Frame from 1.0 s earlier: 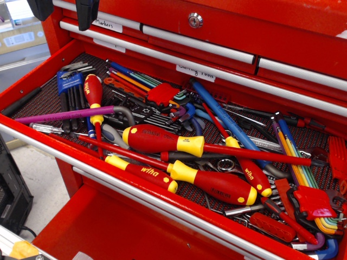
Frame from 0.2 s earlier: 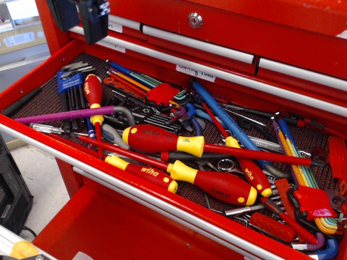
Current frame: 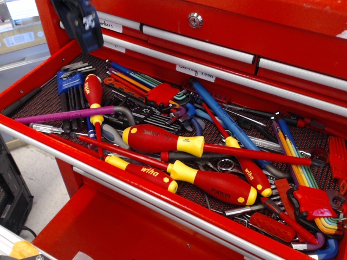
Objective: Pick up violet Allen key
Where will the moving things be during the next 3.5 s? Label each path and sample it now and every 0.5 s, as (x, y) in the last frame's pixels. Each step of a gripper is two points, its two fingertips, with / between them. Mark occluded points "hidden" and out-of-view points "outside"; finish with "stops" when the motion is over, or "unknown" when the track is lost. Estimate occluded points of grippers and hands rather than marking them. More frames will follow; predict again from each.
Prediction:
violet Allen key: (75, 114) (75, 114) (75, 114) (75, 115) (75, 116) (72, 105) (67, 82) (88, 47)
black robot gripper: (93, 51)/(78, 37) (98, 82)/(90, 66) (104, 112)/(102, 94) (111, 119)/(110, 103) (121, 129)/(117, 113) (113, 107)/(111, 99) (100, 67)/(99, 61) (99, 6)/(98, 1)

